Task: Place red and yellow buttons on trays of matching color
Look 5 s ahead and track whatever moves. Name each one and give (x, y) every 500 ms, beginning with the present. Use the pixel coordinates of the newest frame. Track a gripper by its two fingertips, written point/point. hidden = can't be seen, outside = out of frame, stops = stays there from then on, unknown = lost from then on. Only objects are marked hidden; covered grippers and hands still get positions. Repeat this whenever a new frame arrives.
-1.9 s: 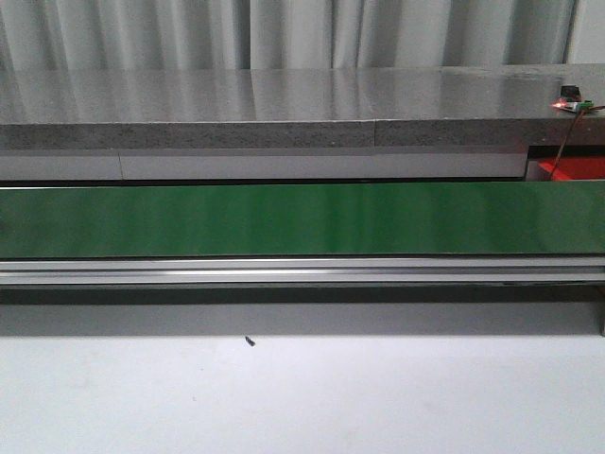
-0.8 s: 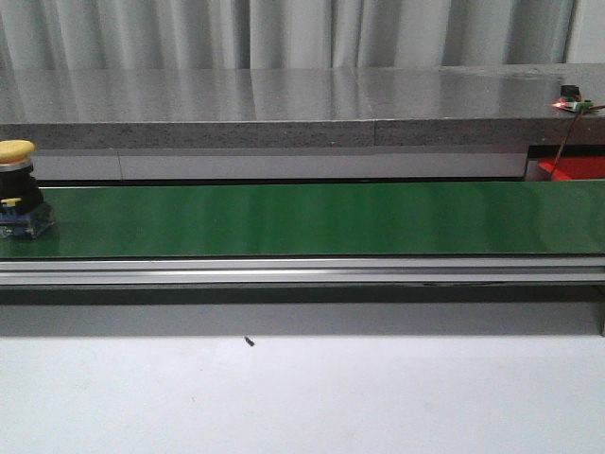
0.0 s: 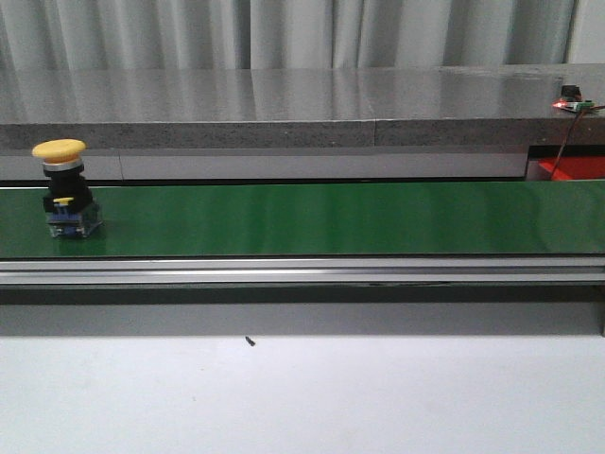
yellow push button: (68, 189) (104, 188) (133, 188) (168, 188) (203, 187) (239, 187) (273, 187) (307, 187) (343, 187) (378, 186) (413, 185)
red push button: hidden hidden hidden hidden hidden hidden hidden hidden hidden (44, 183) (77, 183)

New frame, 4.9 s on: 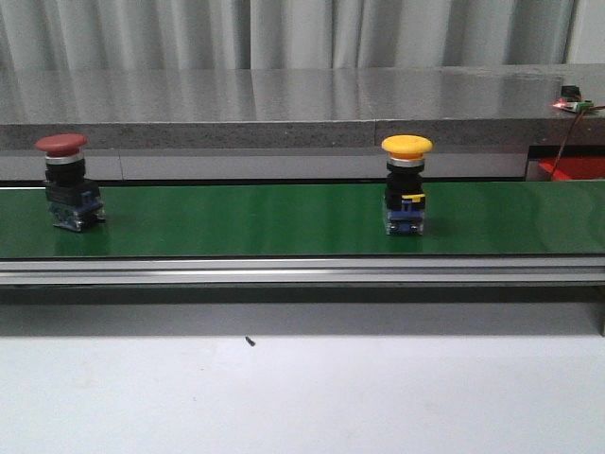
yellow push button: (406, 185) (440, 185) (477, 184) (498, 183) (563, 141) hidden hidden hidden hidden hidden hidden
red push button: (70, 183) (103, 183) (136, 182) (168, 182) (200, 182) (235, 181) (270, 181) (301, 180) (332, 180) (364, 180) (399, 179)
robot's right gripper: outside (567, 58)/outside (478, 131)/(533, 139) (480, 157)/(514, 162) (516, 109)/(550, 115) outside outside outside outside outside outside

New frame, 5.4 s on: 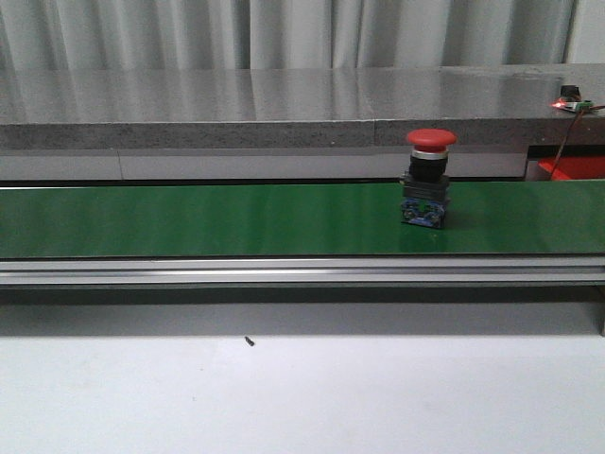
red push button: (427, 179) (463, 179) (501, 178) (525, 162) hidden hidden hidden hidden hidden hidden hidden
robot's right gripper: outside (574, 103)/outside (524, 173)/(565, 162) (519, 177)/(543, 172) (602, 97)/outside outside outside outside outside outside outside

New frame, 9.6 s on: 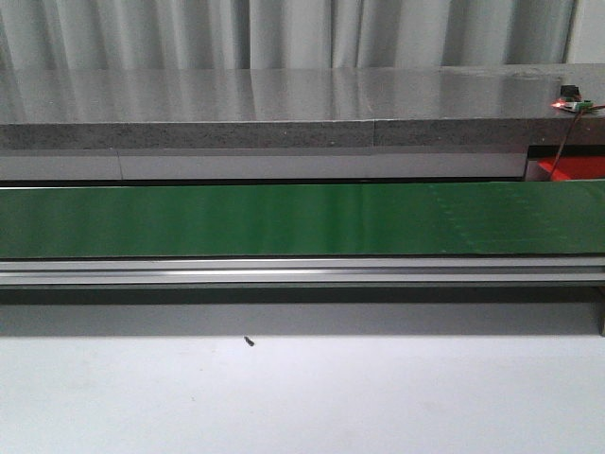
yellow push button: hidden hidden hidden hidden hidden hidden hidden hidden hidden (0, 203) (5, 187)

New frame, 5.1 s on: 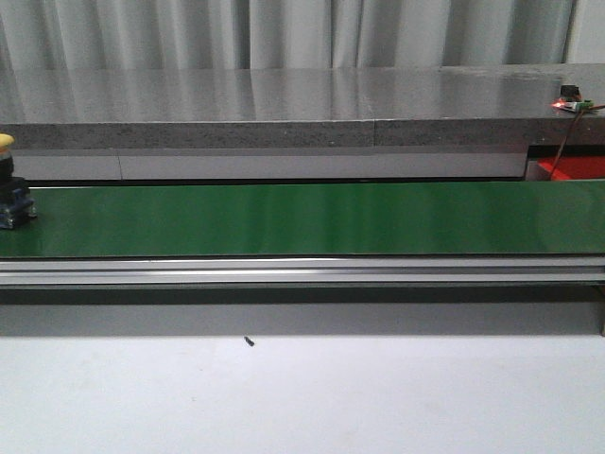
yellow push button: (6, 183) (34, 181) (63, 181) (96, 180) (128, 180) (160, 180) (193, 180) (224, 180) (256, 180) (289, 179) (320, 179)
red push button: hidden hidden hidden hidden hidden hidden hidden hidden (2, 198) (11, 183) (34, 180)

